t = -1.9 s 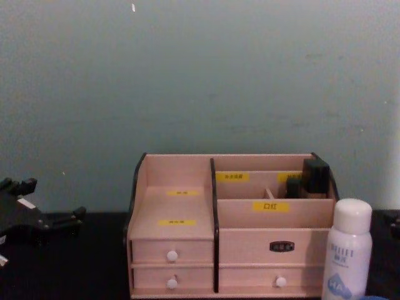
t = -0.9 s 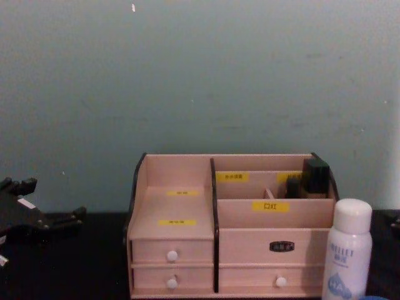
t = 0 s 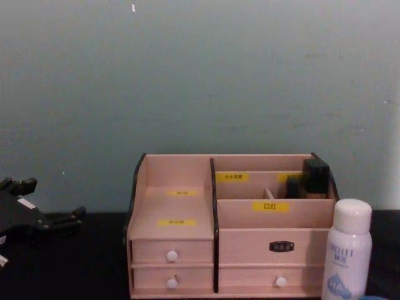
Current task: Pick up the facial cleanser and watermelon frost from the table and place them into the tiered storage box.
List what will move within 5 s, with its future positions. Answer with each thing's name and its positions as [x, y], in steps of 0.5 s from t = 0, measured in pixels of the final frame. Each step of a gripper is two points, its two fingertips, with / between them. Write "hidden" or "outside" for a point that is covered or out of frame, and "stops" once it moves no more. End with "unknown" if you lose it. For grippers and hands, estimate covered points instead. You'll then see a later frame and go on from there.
robot's right gripper: outside outside [398, 274]/outside [367, 282]/outside [347, 276]/[381, 243] [331, 270]/[364, 239] [321, 267]/[353, 236] [319, 268]/[351, 238] [321, 267]/[353, 238] [322, 267]/[353, 239] [327, 260]/[346, 243]

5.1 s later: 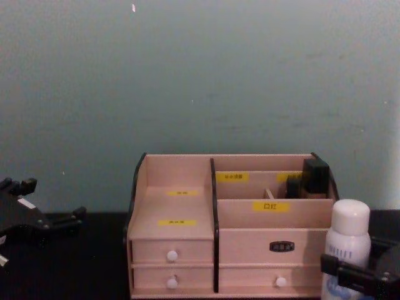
white spray bottle: [346, 266] [346, 266] [348, 254] [341, 221] [333, 184] [317, 153] [296, 140] [279, 132] [267, 132] [260, 137] [257, 141]
robot's right gripper: [327, 260]/[346, 243] [327, 260]/[346, 243] [329, 246]/[348, 229] [324, 218]/[342, 204] [317, 178]/[334, 165] [299, 144]/[315, 132] [278, 133]/[294, 122] [263, 126]/[279, 115] [251, 127]/[268, 117] [245, 131]/[262, 122] [241, 137]/[258, 127]

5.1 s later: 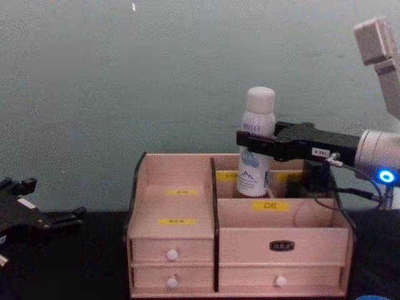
white spray bottle: [256, 142] [255, 148] [254, 154] [253, 156] [252, 163] [251, 176] stops
robot's right gripper: [241, 137]/[258, 127] [240, 141]/[257, 132] [238, 149]/[254, 139] [238, 151]/[255, 141] [238, 150]/[255, 141] [234, 152]/[259, 138] [233, 154]/[261, 138] [240, 143]/[270, 125] [274, 131]/[306, 109] [320, 169]/[348, 143] [354, 220]/[376, 190]

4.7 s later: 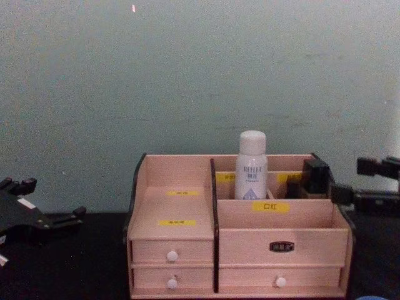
robot's right gripper: [335, 191]/[360, 164] [363, 240]/[384, 207] [378, 281]/[397, 241] outside outside outside/[396, 291] outside/[393, 294] outside/[391, 299] outside outside outside

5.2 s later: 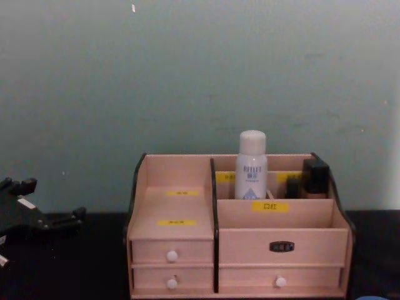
frosted jar with blue lid: [373, 299] [373, 299] [372, 299] [371, 299] [367, 299] [348, 298] [309, 272] [269, 242] [235, 215] [212, 195] [196, 189]
robot's right gripper: outside outside outside outside outside/[380, 298] outside/[362, 280] [316, 274]/[325, 244] [270, 239]/[279, 211] [233, 212]/[246, 189] [207, 189]/[222, 169] [184, 184]/[200, 165]

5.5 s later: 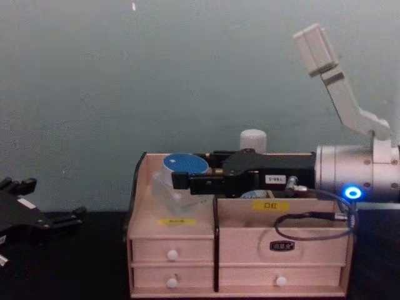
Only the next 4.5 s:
frosted jar with blue lid: [182, 184] [178, 187] [176, 192] [178, 197] [179, 199] [180, 199] [180, 202] stops
robot's right gripper: [175, 179]/[192, 161] [171, 182]/[189, 165] [169, 187]/[187, 170] [170, 190]/[188, 173] [170, 193]/[188, 177] [171, 193]/[189, 177] [169, 195]/[191, 176] [168, 197]/[193, 175] [167, 191]/[192, 168] [197, 174]/[221, 146]

